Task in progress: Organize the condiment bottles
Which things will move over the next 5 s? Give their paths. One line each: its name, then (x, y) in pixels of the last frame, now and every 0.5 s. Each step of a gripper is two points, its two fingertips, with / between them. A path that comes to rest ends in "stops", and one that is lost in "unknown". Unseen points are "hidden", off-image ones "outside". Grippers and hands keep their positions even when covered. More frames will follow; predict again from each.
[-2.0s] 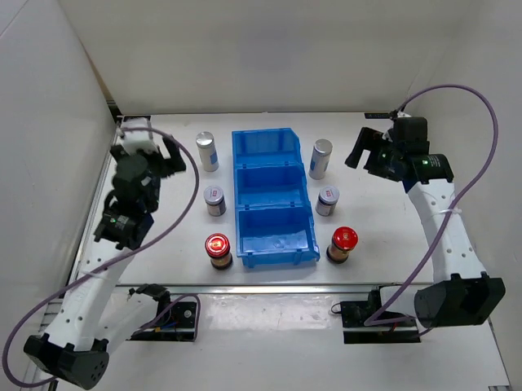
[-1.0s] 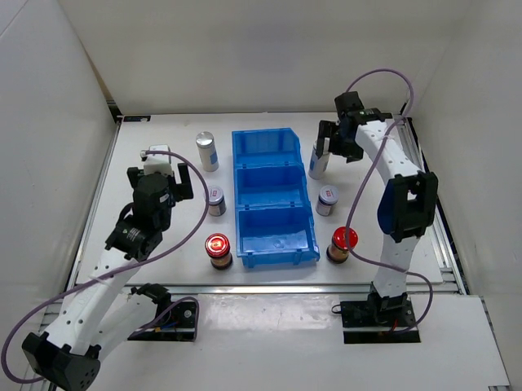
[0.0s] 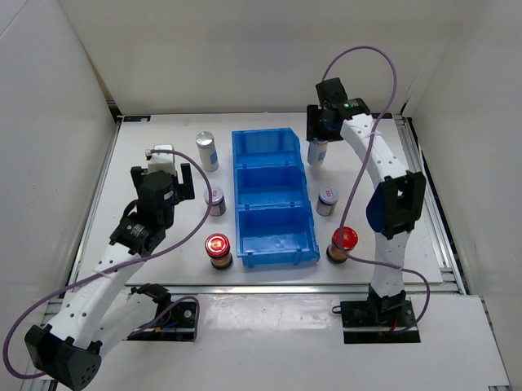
tall white bottle with silver cap: (317, 147) (294, 145) (285, 148) stops
tall white bottle with silver cap: (207, 152) (207, 152) (207, 152) (207, 152) (207, 152) (207, 152) (207, 152) hidden hidden (249, 147) (245, 149)
robot's left gripper: (153, 179)/(185, 177) (153, 179)/(185, 177) (152, 179)/(184, 177) (158, 180)/(188, 177) (193, 142)/(218, 138) (196, 150)/(220, 148) (197, 146)/(215, 145) (234, 104)/(256, 105) (248, 131)/(267, 134) (240, 142)/(258, 142) (231, 143)/(256, 144)
robot's right gripper: (311, 140)/(329, 140) (278, 128)/(296, 125) (276, 147)/(293, 143) (296, 122)/(325, 122) (313, 158)/(342, 157) (332, 191)/(359, 184) (333, 206)/(360, 199) (333, 210)/(361, 203) (339, 216)/(368, 210) (339, 220)/(369, 216) (333, 207)/(364, 210)

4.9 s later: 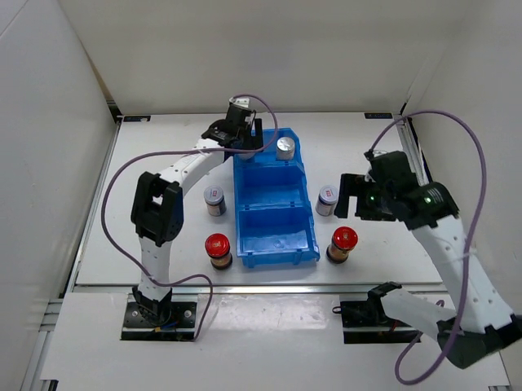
small jar with white lid: (327, 200) (327, 200) (326, 199) (311, 182) (297, 182) (290, 192) stops
small jar with white lid: (214, 200) (214, 200) (214, 200) (214, 200) (214, 200) (214, 200) (214, 200) (212, 195) (206, 183) hidden (256, 182)
robot's left gripper: (233, 147)/(258, 146) (179, 153)/(209, 152) (183, 168)/(212, 170) (180, 169)/(209, 170) (180, 170)/(210, 171) (187, 177)/(215, 179) (196, 182)/(224, 183) (199, 195)/(225, 194) (195, 190)/(215, 189) (225, 144)/(247, 144) (247, 177)/(266, 180)
robot's right gripper: (336, 211)/(367, 214) (319, 190)/(348, 195) (318, 196)/(338, 199) (317, 175)/(338, 177) (286, 186)/(305, 185) (277, 197)/(300, 195) (283, 171)/(313, 171) (295, 183)/(324, 183) (306, 198)/(335, 196) (312, 205)/(343, 202) (325, 213)/(357, 211)

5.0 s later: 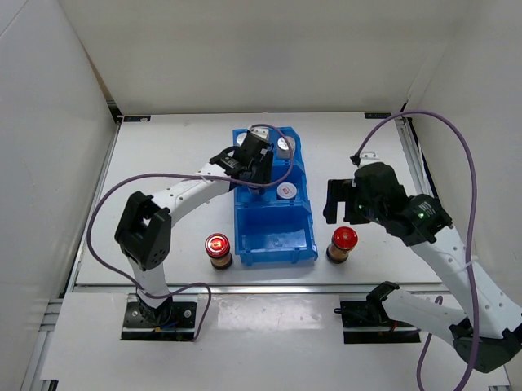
dark sauce jar with red lid: (342, 244) (342, 244) (342, 244) (340, 244) (338, 230) (311, 219) (291, 225) (285, 227) stops
robot's left gripper: (246, 176)/(266, 179) (246, 186)/(265, 188) (242, 182)/(267, 185) (202, 148)/(234, 149) (163, 190)/(194, 191) (161, 187)/(193, 187) (168, 187)/(199, 189) (193, 202)/(221, 206) (210, 234)/(238, 237) (197, 243)/(226, 242) (201, 247)/(226, 246)
robot's right gripper: (325, 211)/(356, 210) (325, 229)/(357, 230) (327, 235)/(358, 239) (327, 244)/(358, 249) (331, 244)/(354, 247) (310, 216)/(334, 214) (284, 228)/(306, 224) (275, 233)/(301, 228) (286, 206)/(318, 202) (298, 216)/(330, 212) (301, 218)/(332, 213)

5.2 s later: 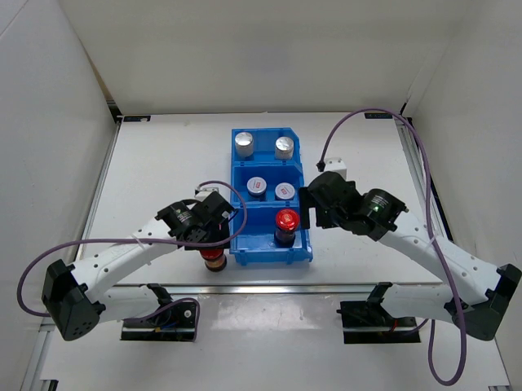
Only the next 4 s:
dark sauce jar with red lid: (213, 253) (231, 224) (248, 204) (251, 222) (250, 228) stops
robot's left gripper: (200, 245)/(224, 244) (199, 197)/(224, 196) (240, 199)/(265, 203) (238, 216)/(261, 219) (239, 217)/(267, 221) (189, 173)/(222, 171) (147, 208)/(180, 206) stops
robot's right gripper: (304, 217)/(335, 213) (308, 217)/(340, 213) (313, 219)/(346, 215) (315, 221)/(347, 217) (315, 222)/(348, 218) (317, 220)/(350, 215) (344, 212)/(379, 211) (361, 214)/(398, 216) (360, 212)/(397, 216)

